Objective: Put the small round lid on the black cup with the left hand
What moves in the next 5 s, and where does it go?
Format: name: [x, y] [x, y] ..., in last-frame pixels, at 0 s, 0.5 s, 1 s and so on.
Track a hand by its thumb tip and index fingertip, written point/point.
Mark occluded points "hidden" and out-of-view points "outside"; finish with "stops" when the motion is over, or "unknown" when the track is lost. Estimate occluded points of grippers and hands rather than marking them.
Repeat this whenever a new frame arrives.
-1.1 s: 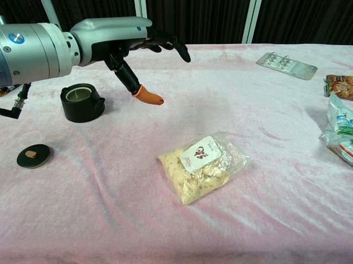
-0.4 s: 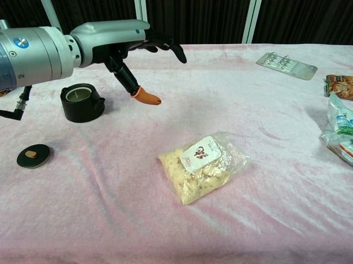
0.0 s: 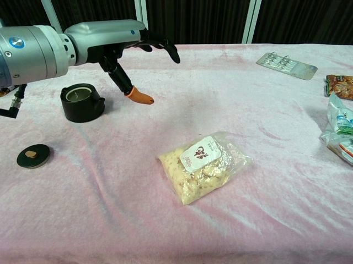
small round black lid with wooden knob: [34, 156] [34, 156] [34, 156] [34, 156] [34, 156] [34, 156] [34, 156] [34, 152] [36, 124] [49, 80] [74, 82]
left robot hand: [152, 101]/[178, 62] [70, 113]/[98, 79] [6, 133]/[26, 111] [11, 149]/[23, 134] [21, 156]/[31, 144] [30, 158]/[37, 149] [32, 158]/[37, 151] [32, 153]/[35, 147] [32, 125]/[36, 119] [45, 80]/[49, 75] [72, 81]/[75, 77]

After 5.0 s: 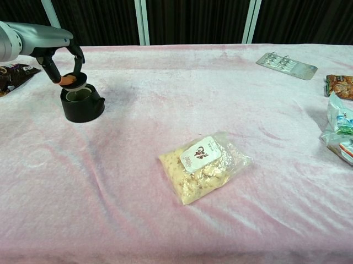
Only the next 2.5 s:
small round black lid with wooden knob: [73, 81] [75, 87] [76, 90] [78, 93] stops
left robot hand: [71, 81]/[75, 76] [73, 86]/[77, 81] [74, 90]/[78, 85] [77, 94]/[81, 89] [79, 91]/[85, 80] [87, 77]/[101, 42]

